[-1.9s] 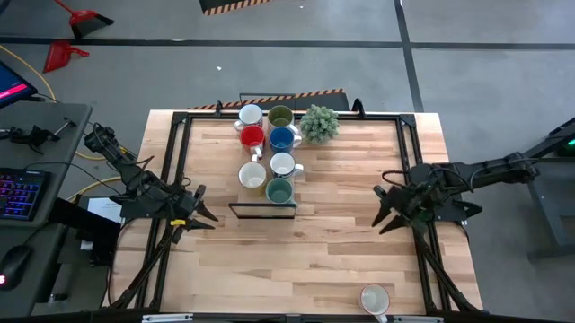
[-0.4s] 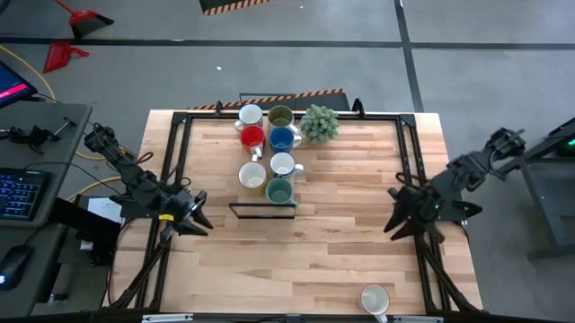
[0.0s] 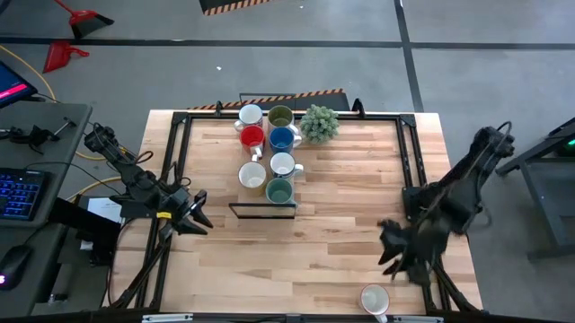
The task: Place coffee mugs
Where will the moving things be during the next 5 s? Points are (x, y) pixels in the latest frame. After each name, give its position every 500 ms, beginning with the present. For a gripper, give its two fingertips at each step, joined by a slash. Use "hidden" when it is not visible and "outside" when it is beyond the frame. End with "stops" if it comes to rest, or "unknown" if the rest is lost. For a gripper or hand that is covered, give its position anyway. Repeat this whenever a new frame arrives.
white mug: (375, 301) (375, 301) (375, 301) (375, 301) (361, 294) (330, 265) (291, 252) (275, 252) (272, 259) (271, 267) (270, 275)
robot's left gripper: (212, 229)/(208, 234) (212, 230)/(207, 235) (211, 230)/(207, 235) (211, 230)/(207, 235) (212, 230)/(207, 235) (212, 230)/(207, 235) (212, 231)/(208, 236) (212, 231)/(208, 236) (212, 233)/(208, 238) (220, 228)/(217, 234) (212, 250)/(208, 255)
robot's right gripper: (385, 273)/(381, 266) (373, 287)/(373, 279) (372, 290)/(372, 282) (366, 293)/(367, 285) (353, 278)/(353, 277) (326, 249)/(326, 249) (285, 237)/(285, 237) (266, 237)/(266, 237) (280, 256)/(280, 256) (272, 263)/(272, 263) (268, 262)/(268, 262)

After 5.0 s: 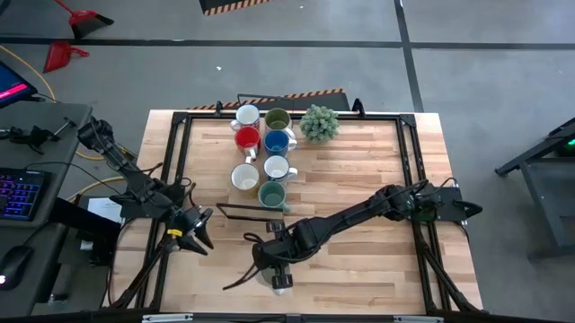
white mug: (270, 275) (272, 269) (274, 265) stops
robot's left gripper: (212, 250)/(208, 255) (207, 253)/(203, 259) (208, 252)/(203, 257) (208, 252)/(203, 257) (208, 252)/(203, 257) (209, 251)/(204, 256) (211, 247)/(207, 253) (212, 245)/(208, 251) (212, 244)/(209, 250) (215, 238)/(212, 245) (220, 226)/(217, 233)
robot's right gripper: (268, 262)/(268, 262) (265, 254)/(265, 254) (274, 250)/(274, 250) (273, 254)/(273, 251) (270, 254)/(271, 247) (282, 248)/(281, 241) (351, 233)/(350, 225) (356, 236)/(355, 231) (354, 230)/(352, 226) (353, 235)/(350, 232) (343, 221)/(341, 217)

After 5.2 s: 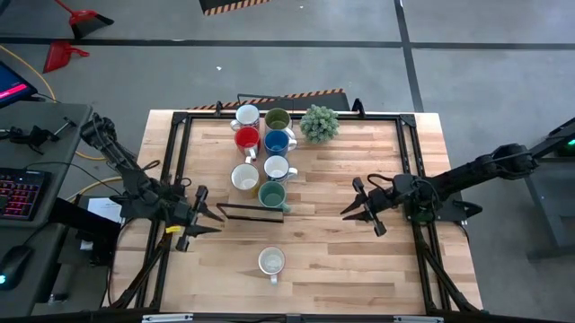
robot's left gripper: (224, 223)/(222, 231) (227, 204)/(225, 216) (227, 186)/(227, 194) (233, 187)/(232, 194) (240, 190)/(239, 196) (239, 191)/(237, 198) (247, 191)/(245, 198) (251, 193)/(249, 199) (251, 189)/(250, 194) (245, 185)/(244, 190) (218, 204)/(217, 209)

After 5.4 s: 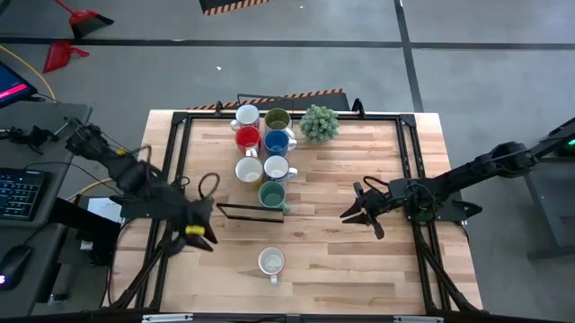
white mug: (271, 262) (271, 262) (271, 262) (271, 262) (271, 262) (271, 262) (271, 262) (270, 266) (267, 271) (247, 260) (219, 235)
robot's left gripper: (217, 243)/(213, 249) (247, 251)/(244, 263) (262, 249)/(262, 261) (268, 251)/(268, 263) (270, 242)/(272, 254) (271, 243)/(273, 255) (270, 245)/(272, 257) (272, 243)/(274, 252) (269, 254)/(269, 255) (254, 248)/(254, 249) (226, 218)/(226, 218)

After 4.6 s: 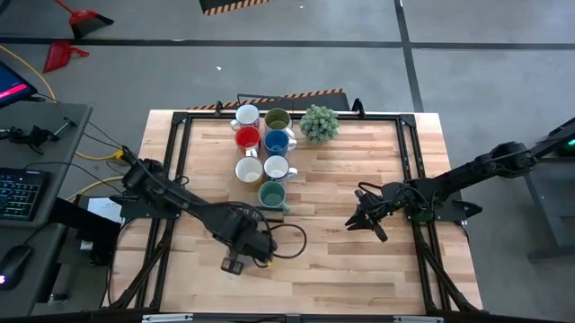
white mug: (243, 257) (213, 230) (208, 189) (215, 178) (222, 183) (226, 190) (231, 196) (234, 196) (235, 197) stops
yellow mug with white interior: (249, 172) (249, 172) (249, 172) (249, 172) (249, 172) (252, 173) (255, 175) (256, 175) (258, 174) stops
robot's left gripper: (248, 243)/(248, 243) (225, 213)/(224, 213) (216, 174)/(216, 175) (220, 162)/(220, 162) (230, 172)/(230, 172) (234, 179)/(234, 180) (239, 186)/(239, 186) (243, 184)/(242, 185) (242, 190)/(242, 190) (246, 186)/(246, 186) (246, 187)/(246, 187)

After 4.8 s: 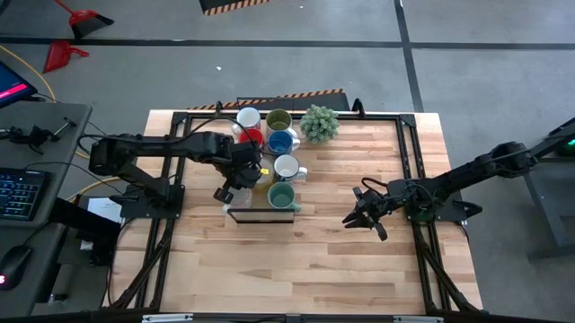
robot's left gripper: (246, 185)/(246, 186) (247, 187)/(247, 187) (248, 187)/(248, 188) (249, 188)/(248, 189) (250, 188)/(249, 190) (250, 187)/(249, 190) (250, 186)/(248, 191) (247, 184)/(245, 189) (246, 181)/(244, 186) (222, 173)/(221, 178) (202, 175)/(203, 179)
robot's right gripper: (344, 227)/(343, 224) (344, 227)/(343, 224) (344, 227)/(343, 224) (344, 227)/(343, 224) (345, 227)/(343, 224) (345, 227)/(343, 224) (345, 227)/(343, 224) (345, 228)/(343, 225) (345, 228)/(343, 225) (341, 221)/(340, 218) (327, 173)/(328, 169)

